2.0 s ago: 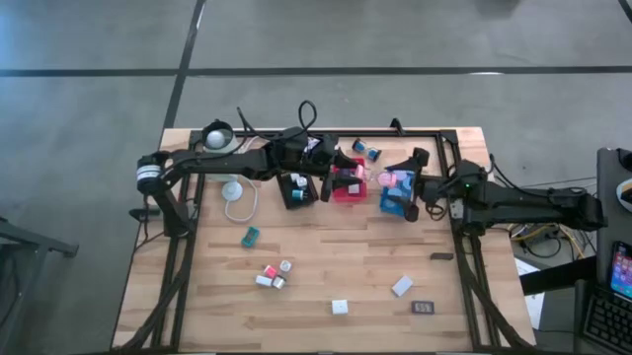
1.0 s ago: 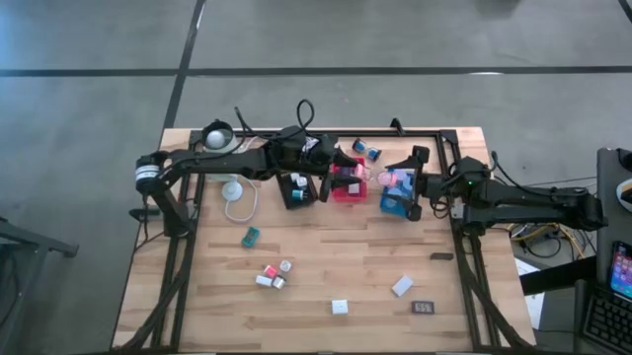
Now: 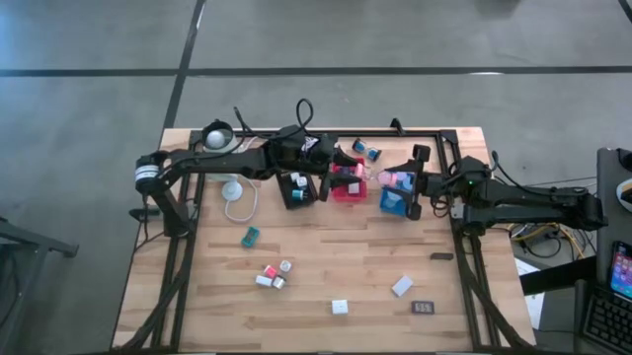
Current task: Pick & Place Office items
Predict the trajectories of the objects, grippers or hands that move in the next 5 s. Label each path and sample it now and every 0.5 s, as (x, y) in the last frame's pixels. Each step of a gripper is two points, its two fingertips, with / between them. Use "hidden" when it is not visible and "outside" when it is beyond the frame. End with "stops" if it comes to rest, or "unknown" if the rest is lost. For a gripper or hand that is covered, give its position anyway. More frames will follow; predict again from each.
pink hourglass timer: (373, 175) (374, 176) (374, 177) (374, 179) (379, 181) (400, 180) (415, 178) hidden hidden hidden hidden
robot's left gripper: (358, 159)/(356, 173) (349, 160)/(345, 184) (285, 164)/(285, 180) (258, 181)/(258, 181) (243, 189)/(243, 190) (239, 186)/(239, 188) (228, 175)/(228, 176) stops
robot's right gripper: (383, 186)/(385, 171) (384, 185)/(386, 171) (384, 187)/(386, 173) (384, 188)/(385, 174) (387, 190)/(386, 176) (412, 178)/(414, 165) (427, 195)/(430, 183) (417, 205)/(422, 193) (414, 212)/(416, 200) (410, 213)/(415, 202) (406, 205)/(413, 196)

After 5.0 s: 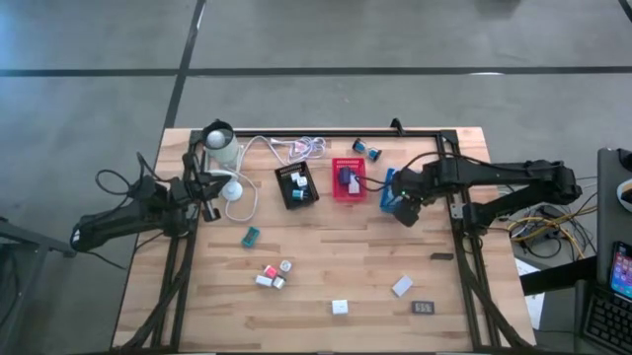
robot's left gripper: (229, 175)/(229, 176) (229, 175)/(229, 176) (229, 175)/(229, 176) (229, 176)/(229, 176) (229, 176)/(229, 176) (229, 177)/(229, 177) (230, 177)/(231, 178) (231, 178)/(231, 178) (231, 177)/(231, 178) (234, 179)/(235, 179) (245, 186)/(245, 187)
robot's right gripper: (406, 205)/(413, 196) (401, 206)/(408, 198) (398, 207)/(405, 199) (397, 210)/(405, 200) (396, 207)/(405, 195) (391, 187)/(395, 175) (401, 181)/(401, 180) (411, 189)/(411, 188) (419, 192)/(419, 192) (409, 197)/(410, 197) (405, 206)/(405, 206)

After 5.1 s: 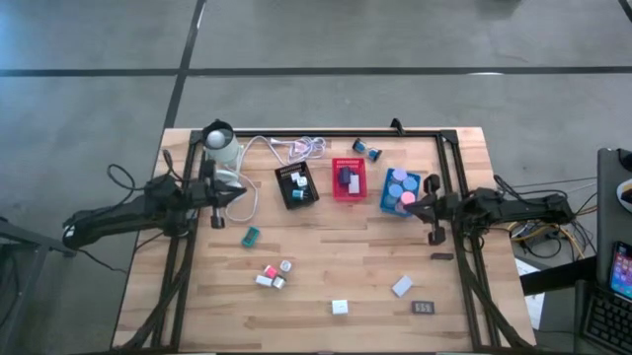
robot's left gripper: (246, 190)/(247, 190) (248, 192)/(248, 193) (239, 188)/(239, 189) (236, 187)/(236, 187) (240, 188)/(240, 188) (240, 176)/(240, 176) stops
robot's right gripper: (404, 207)/(403, 207) (400, 209)/(400, 209) (407, 205)/(406, 205) (408, 205)/(408, 205) (403, 202)/(403, 202) (409, 194)/(409, 194) (403, 194)/(403, 194) (392, 198)/(392, 198) (381, 205)/(381, 205) (374, 213)/(374, 213) (372, 211)/(372, 211)

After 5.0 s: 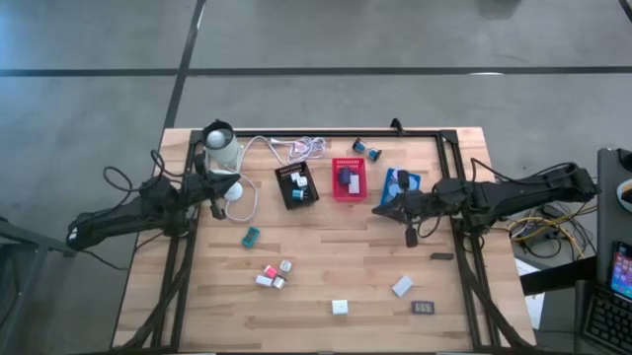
robot's left gripper: (240, 175)/(240, 176) (240, 175)/(240, 176) (240, 176)/(240, 176) (240, 175)/(240, 176) (240, 176)/(240, 177) (240, 176)/(241, 177) (240, 177)/(241, 177) (240, 177)/(241, 178) (241, 179)/(241, 180) (240, 181)/(240, 181) (241, 188)/(242, 189)
robot's right gripper: (372, 211)/(372, 211) (362, 213)/(362, 213) (347, 216)/(347, 215) (331, 222)/(331, 222) (327, 224)/(327, 224) (327, 222)/(327, 222) (329, 221)/(329, 221) (346, 215)/(346, 215) (380, 211)/(380, 211) (393, 207)/(393, 206) (393, 208)/(393, 208)

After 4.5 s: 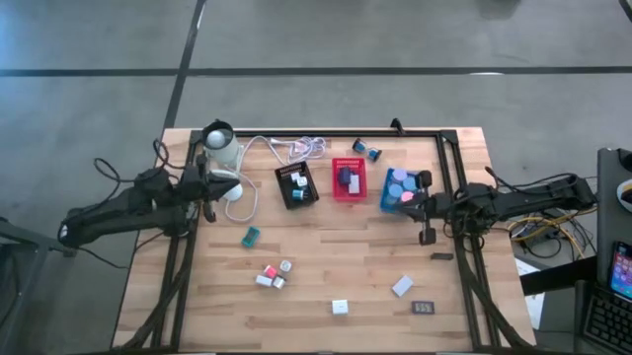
robot's left gripper: (240, 181)/(240, 181) (241, 188)/(242, 189) (243, 199)/(242, 209) (252, 211)/(247, 225) (257, 220)/(250, 239) (257, 225)/(248, 245) (259, 229)/(249, 249) (261, 231)/(250, 250) (262, 231)/(254, 247) (257, 229)/(250, 244) (256, 228)/(253, 235)

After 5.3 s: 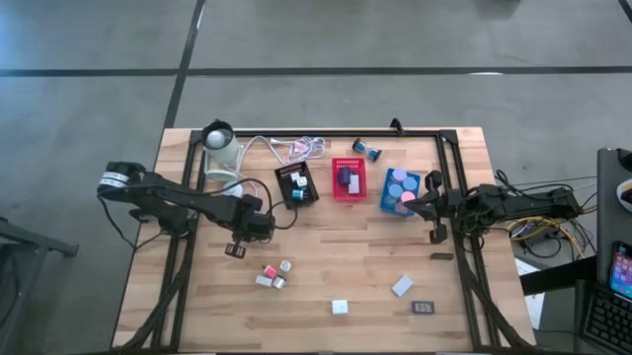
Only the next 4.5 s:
teal digital clock: hidden hidden (265, 222) (262, 214) (260, 204) (272, 196) (304, 187) (338, 179) (347, 182) (349, 177)
robot's left gripper: (255, 230)/(253, 233) (261, 223)/(260, 226) (268, 220)/(267, 224) (261, 215)/(261, 219) (258, 200)/(258, 204) (271, 192)/(271, 196) (305, 184)/(306, 188) (338, 176)/(339, 180) (351, 180)/(352, 183) (352, 173)/(353, 176)

